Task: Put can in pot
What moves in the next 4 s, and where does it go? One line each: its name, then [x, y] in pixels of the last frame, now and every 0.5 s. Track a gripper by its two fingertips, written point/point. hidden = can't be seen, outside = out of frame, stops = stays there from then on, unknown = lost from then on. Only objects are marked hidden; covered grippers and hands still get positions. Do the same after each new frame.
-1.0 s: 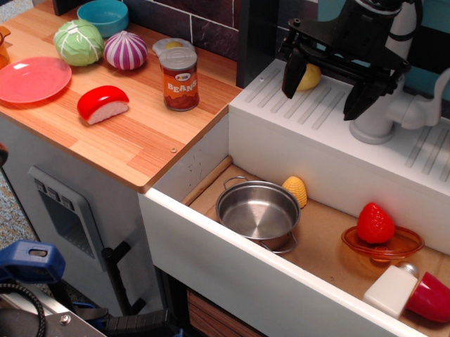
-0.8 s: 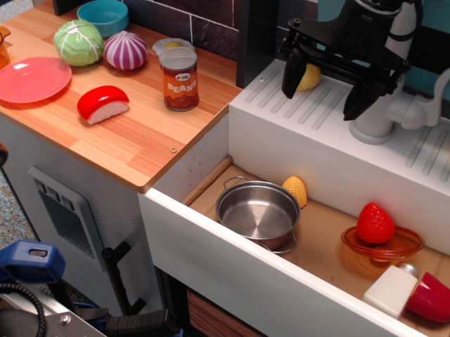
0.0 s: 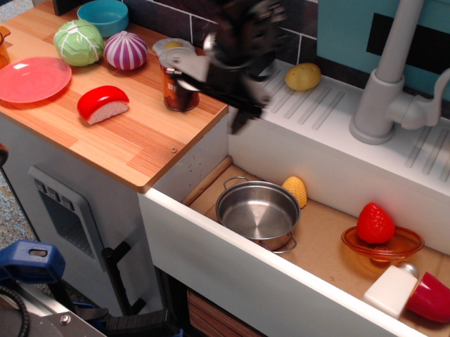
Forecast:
orange beans can: [180, 79] [180, 79] [180, 79] [187, 75] [185, 67] [235, 99] [282, 156] [260, 197] [255, 188]
black robot gripper: [183, 110]/[233, 133] [154, 92]/[199, 112] [146, 86]/[189, 103] [159, 79]/[196, 95] [164, 71]/[195, 87] [210, 101]/[253, 116] [255, 158]/[304, 167] [247, 177]/[302, 186] [242, 179]/[297, 188]

